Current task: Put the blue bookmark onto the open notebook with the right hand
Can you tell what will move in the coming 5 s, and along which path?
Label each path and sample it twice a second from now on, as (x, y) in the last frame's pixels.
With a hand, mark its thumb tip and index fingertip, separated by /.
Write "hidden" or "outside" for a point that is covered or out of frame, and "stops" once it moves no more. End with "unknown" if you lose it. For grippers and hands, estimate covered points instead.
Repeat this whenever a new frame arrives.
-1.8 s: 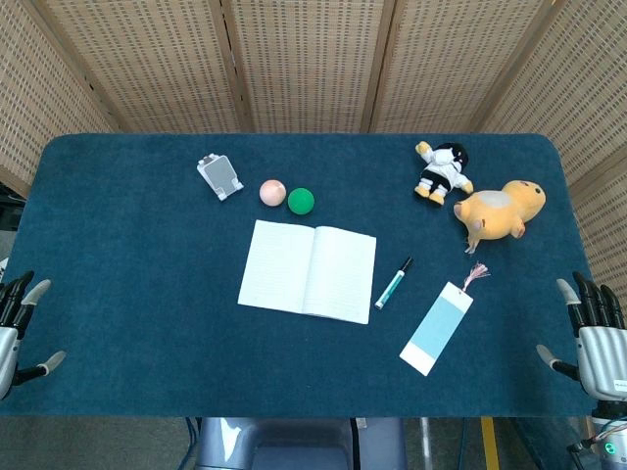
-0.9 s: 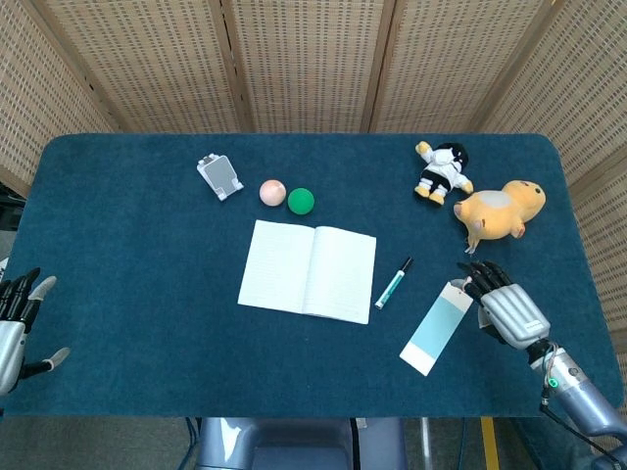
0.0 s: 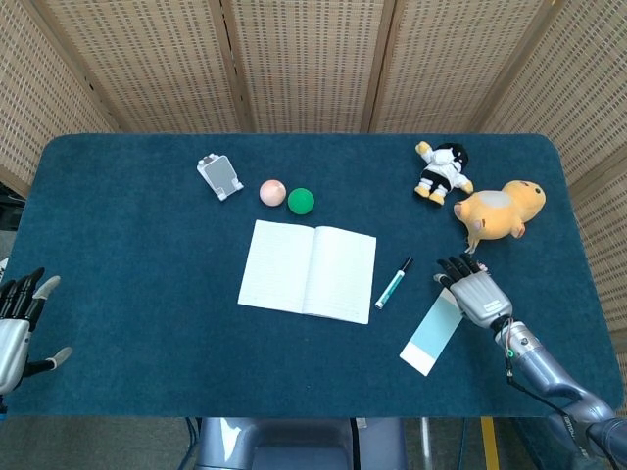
blue bookmark with pink tassel: (437, 328) (437, 328) (447, 331) (460, 335) stops
left robot hand: (71, 349)/(59, 278) (72, 349)/(61, 277) (74, 348)/(65, 277) (76, 351)/(69, 279) stops
right robot hand: (460, 306)/(435, 277) (460, 307)/(441, 285) (484, 310)/(463, 288) (507, 323)/(491, 298) (490, 346)/(458, 292) (475, 347)/(445, 305) (464, 349)/(436, 314) (464, 350)/(437, 316) (463, 351)/(436, 319) (462, 351)/(434, 323) (459, 350)/(433, 324)

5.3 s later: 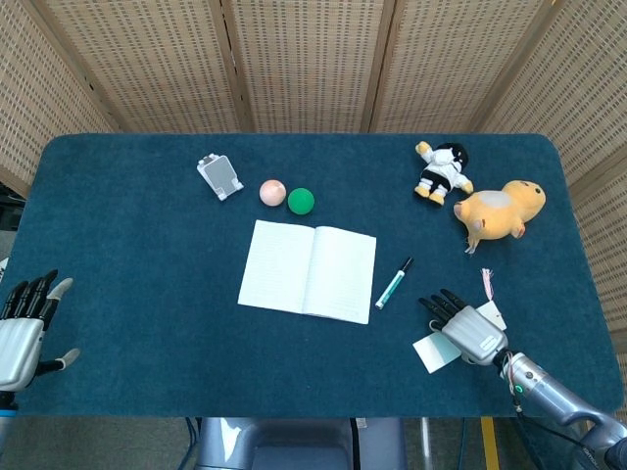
blue bookmark with pink tassel: (459, 336) (457, 335) (450, 315) (411, 263) (352, 240) (318, 249) (297, 256) (284, 257) (279, 258) (275, 262) (275, 262)
left robot hand: (78, 351)/(72, 279) (78, 351)/(71, 279) (78, 349)/(71, 278) (77, 341)/(69, 271) (75, 333)/(64, 263) (75, 331)/(65, 262) (76, 330)/(65, 262) (74, 328)/(63, 260) (73, 328)/(63, 260) (76, 330)/(67, 262) (78, 331)/(70, 263)
right robot hand: (458, 350)/(432, 326) (455, 347)/(432, 325) (448, 328)/(426, 306) (404, 281)/(381, 259) (335, 262)/(314, 246) (299, 275)/(277, 263) (279, 284)/(255, 275) (271, 285)/(249, 277) (277, 286)/(252, 275) (285, 285)/(253, 265) (294, 287)/(267, 267)

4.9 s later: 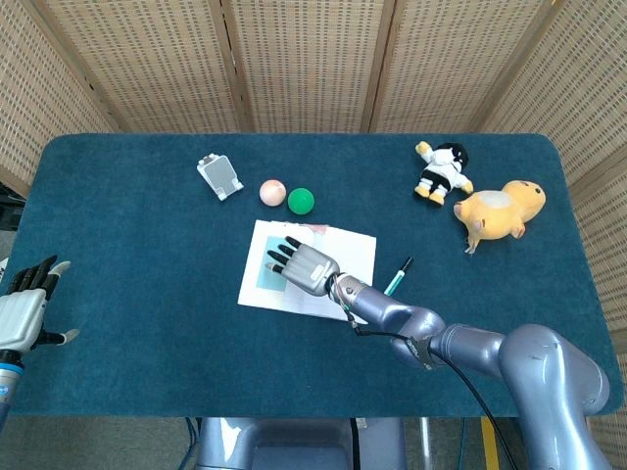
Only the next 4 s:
blue bookmark with pink tassel: (275, 262) (276, 262) (284, 263) (295, 266) (297, 268) stops
right robot hand: (295, 285)/(266, 265) (293, 292)/(269, 273) (304, 295)/(278, 275) (316, 298)/(288, 278) (318, 301)/(290, 280) (321, 303)/(292, 280) (321, 304)/(294, 280) (318, 301)/(290, 275) (333, 278)/(304, 247)

